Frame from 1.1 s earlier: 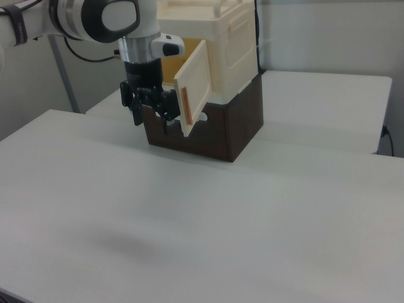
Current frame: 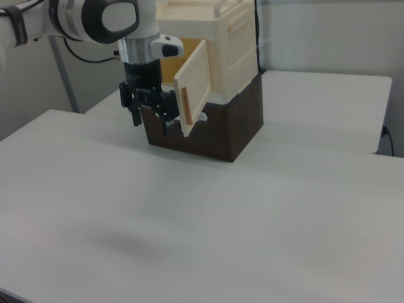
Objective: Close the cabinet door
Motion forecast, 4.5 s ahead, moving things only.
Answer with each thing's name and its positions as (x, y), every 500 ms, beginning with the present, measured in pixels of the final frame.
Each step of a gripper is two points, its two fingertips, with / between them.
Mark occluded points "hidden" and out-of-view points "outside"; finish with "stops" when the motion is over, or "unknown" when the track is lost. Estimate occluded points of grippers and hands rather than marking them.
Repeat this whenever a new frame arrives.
cream cabinet door with orange handle: (194, 85) (194, 85) (194, 85) (189, 84) (175, 81) (167, 75) (168, 68) (173, 63) stops
gripper: (168, 134)/(141, 126) (160, 141)/(145, 137) (190, 128)/(189, 128) (219, 108)/(219, 109) (192, 100)/(191, 100) (155, 93)/(154, 94) (144, 79)/(142, 80) (147, 65)/(146, 65) (150, 65)/(148, 65) (147, 101)/(142, 100)

